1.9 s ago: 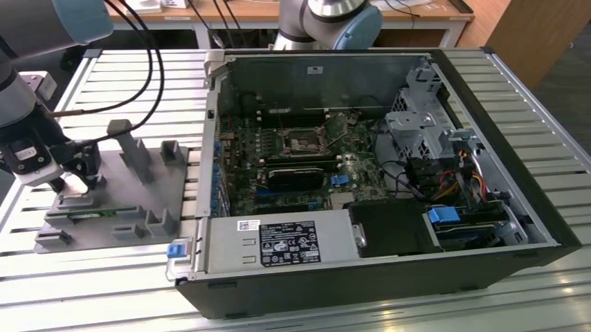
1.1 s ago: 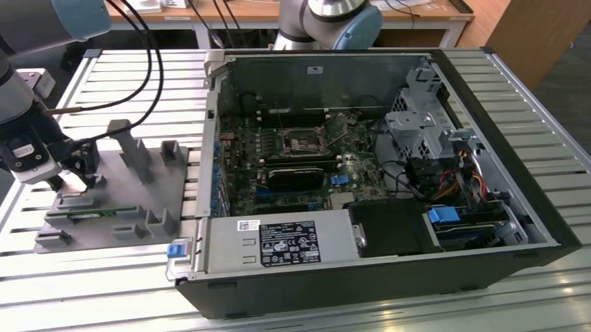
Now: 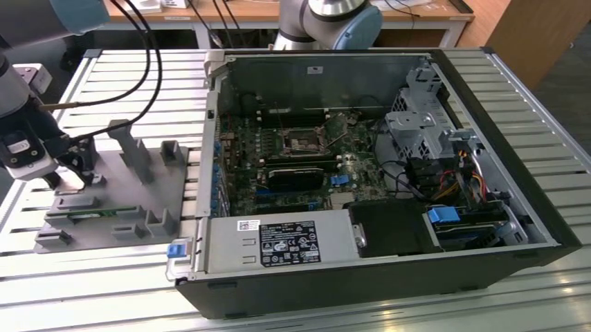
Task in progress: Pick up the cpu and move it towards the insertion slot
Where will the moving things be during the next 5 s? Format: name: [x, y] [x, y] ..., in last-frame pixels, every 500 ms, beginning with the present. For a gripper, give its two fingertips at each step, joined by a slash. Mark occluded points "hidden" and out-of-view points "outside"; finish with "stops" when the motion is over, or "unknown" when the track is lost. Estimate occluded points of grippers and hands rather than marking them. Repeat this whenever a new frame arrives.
silver square CPU: [69, 181] [68, 179] [66, 178] [64, 176] [63, 175] [62, 174] [61, 173] stops
gripper: [87, 181]/[58, 183] [86, 180]/[57, 182] [84, 178]/[55, 180] [83, 176]/[53, 178] [82, 175]/[52, 177] [81, 174]/[51, 176] stops

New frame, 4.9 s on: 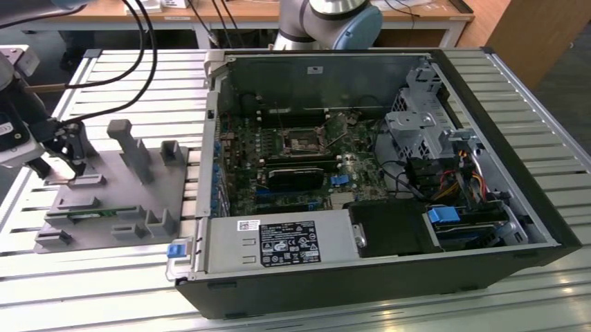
silver square CPU: [59, 170] [58, 169] [57, 168] [56, 167] [54, 165] [53, 164] [51, 162] [50, 160] [49, 159] stops
gripper: [78, 171]/[48, 173] [78, 170]/[47, 172] [76, 169]/[46, 171] [75, 167]/[44, 169] [73, 165]/[42, 167] [72, 163]/[41, 166] [70, 162]/[39, 164] [69, 160]/[37, 162] [67, 158]/[36, 160] stops

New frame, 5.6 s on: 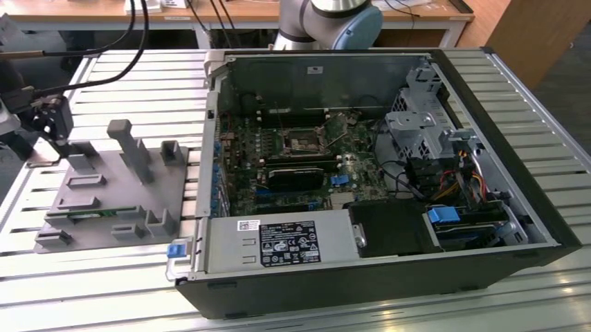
silver square CPU: [43, 154] [42, 152] [40, 151] [38, 149] [36, 147] [34, 145] [32, 143] [30, 141] [28, 139] [26, 137] [24, 135]
gripper: [63, 153]/[31, 155] [61, 151]/[29, 153] [60, 149]/[27, 151] [58, 147]/[25, 149] [57, 145]/[23, 147] [55, 143]/[21, 145] [53, 141]/[19, 143] [52, 140]/[17, 142] [51, 138]/[16, 140] [49, 136]/[14, 138] [48, 134]/[13, 136]

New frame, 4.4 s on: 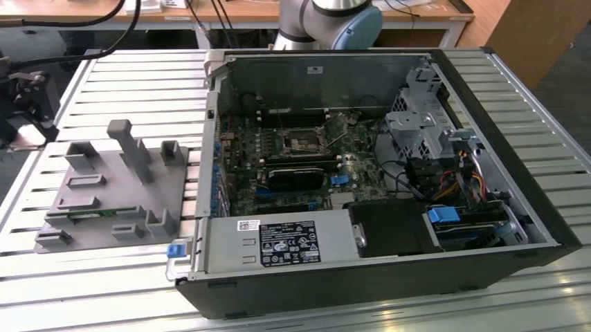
silver square CPU: [27, 137] [25, 135] [23, 134] [21, 131] [18, 128] [15, 124] [12, 120] [9, 116] [6, 112] [4, 108] [2, 104]
gripper: [50, 137]/[15, 139] [48, 135]/[13, 137] [46, 133]/[11, 135] [44, 130]/[9, 132] [41, 126]/[4, 127] [38, 122]/[1, 124] [36, 119]/outside [33, 116]/outside [30, 112]/outside [27, 108]/outside [24, 104]/outside

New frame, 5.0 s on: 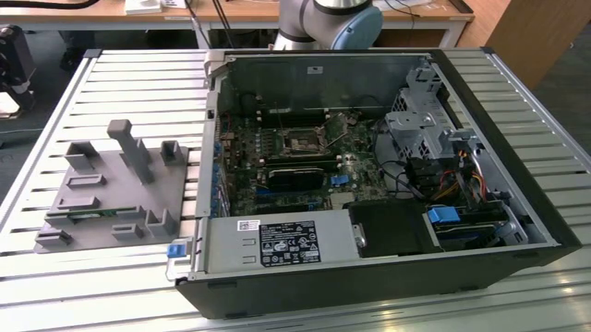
silver square CPU: [2, 104] [0, 100] [0, 96] [0, 92] [0, 89] hidden hidden hidden hidden [0, 81] [2, 81]
gripper: [24, 104]/outside [20, 100]/outside [16, 95]/outside [12, 90]/outside [9, 85]/outside [5, 81]/outside [6, 81]/outside [9, 80]/outside [12, 80]/outside [16, 80]/outside [21, 80]/outside

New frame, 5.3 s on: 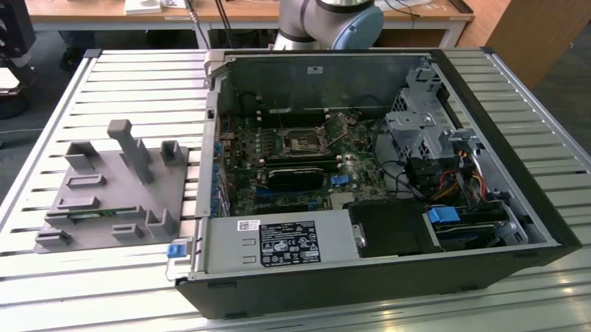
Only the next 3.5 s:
silver square CPU: [3, 81] [7, 81] [11, 81] [16, 81] [20, 81] [25, 81] [31, 81] [37, 80]
gripper: [24, 80]/outside [29, 80]/outside [35, 80]/outside [40, 80]/outside [46, 80]/[4, 81] [51, 79]/[10, 81] [57, 79]/[16, 81] [62, 79]/[21, 81]

